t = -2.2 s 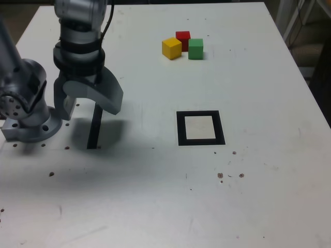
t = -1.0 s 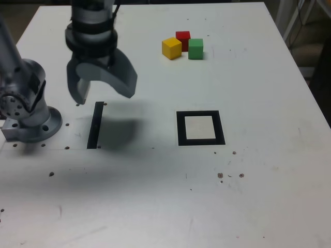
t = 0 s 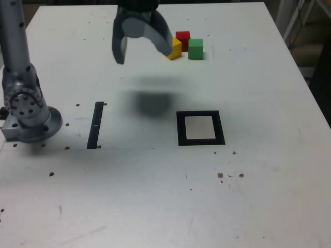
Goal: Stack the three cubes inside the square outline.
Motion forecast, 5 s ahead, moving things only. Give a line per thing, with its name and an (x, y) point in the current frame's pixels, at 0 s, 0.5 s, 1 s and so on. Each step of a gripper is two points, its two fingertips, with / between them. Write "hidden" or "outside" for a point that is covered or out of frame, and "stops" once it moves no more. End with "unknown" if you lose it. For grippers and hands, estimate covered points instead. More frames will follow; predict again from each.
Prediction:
red cube: (183, 41) (183, 41) (183, 41) (183, 41) (183, 41) (183, 41) (183, 41) (183, 41) (183, 40) (182, 34) (180, 28)
gripper: (167, 67)/(124, 59) (182, 48)/(141, 41) (193, 34)/(155, 27) (200, 23)/(164, 17) (198, 24)/(165, 19) (199, 32)/(167, 27) (199, 41)/(169, 35) (196, 47)/(171, 41) (182, 45)/(173, 43) (182, 44)/(174, 42) (183, 32)/(174, 30)

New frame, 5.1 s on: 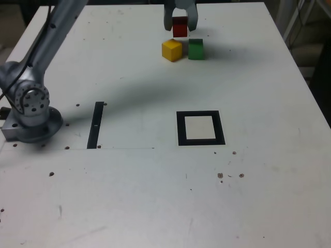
red cube: (180, 27) (177, 33) (179, 54) (184, 79) (187, 100) (194, 112) (198, 119) (200, 122) stops
gripper: (183, 30)/(175, 29) (181, 34)/(172, 32) (182, 57)/(172, 55) (187, 82)/(176, 80) (188, 105)/(177, 102) (196, 116)/(185, 114) (206, 125)/(188, 122) (228, 129)/(186, 121) (220, 105)/(177, 99) (202, 71)/(161, 67) (189, 46)/(152, 47)

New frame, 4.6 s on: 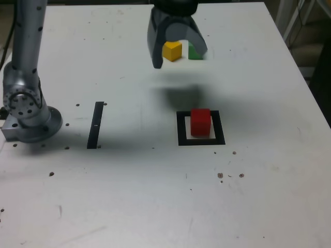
yellow cube: (172, 50) (172, 50) (172, 50) (172, 50) (172, 50) (172, 50) (170, 52) (169, 50) (175, 46) (186, 51) (192, 67)
gripper: (198, 65)/(159, 62) (187, 42)/(151, 44) (187, 36)/(157, 39) (181, 41)/(155, 43) (180, 48)/(157, 49) (169, 54)/(159, 54) (165, 53)/(159, 53) (165, 52)/(159, 53) (173, 44)/(165, 44) (192, 50)/(182, 50) (192, 65)/(181, 63)

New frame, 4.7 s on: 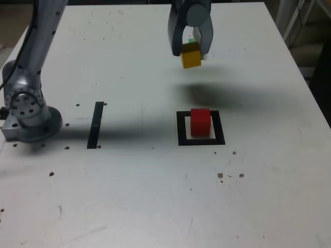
yellow cube: (191, 55) (192, 75) (194, 95) (199, 103) (201, 106) stops
gripper: (192, 55)/(182, 54) (194, 76)/(182, 74) (197, 94)/(186, 91) (202, 102)/(191, 99) (227, 110)/(190, 100) (231, 108)/(188, 96) (225, 73)/(183, 65) (217, 44)/(179, 38) (215, 45)/(180, 38) (209, 55)/(184, 49) (195, 50)/(187, 48)

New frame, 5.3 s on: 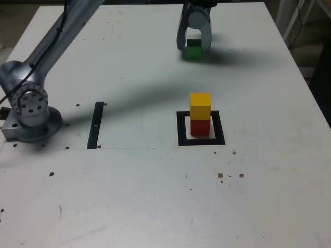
green cube: (194, 49) (195, 49) (196, 48) (200, 57) (198, 76) (198, 82) (199, 86) (200, 89) stops
gripper: (195, 51)/(187, 49) (195, 52)/(188, 50) (201, 44)/(192, 42) (205, 59)/(195, 57) (202, 78)/(191, 76) (201, 85)/(190, 83) (203, 87)/(192, 84) (236, 94)/(191, 83) (235, 93)/(188, 81) (222, 72)/(172, 62) (183, 74)/(134, 65)

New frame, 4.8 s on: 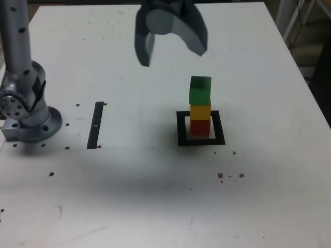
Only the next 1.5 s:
gripper: (202, 67)/(152, 58) (159, 89)/(111, 81) (131, 107)/(85, 101) (124, 121)/(80, 115)

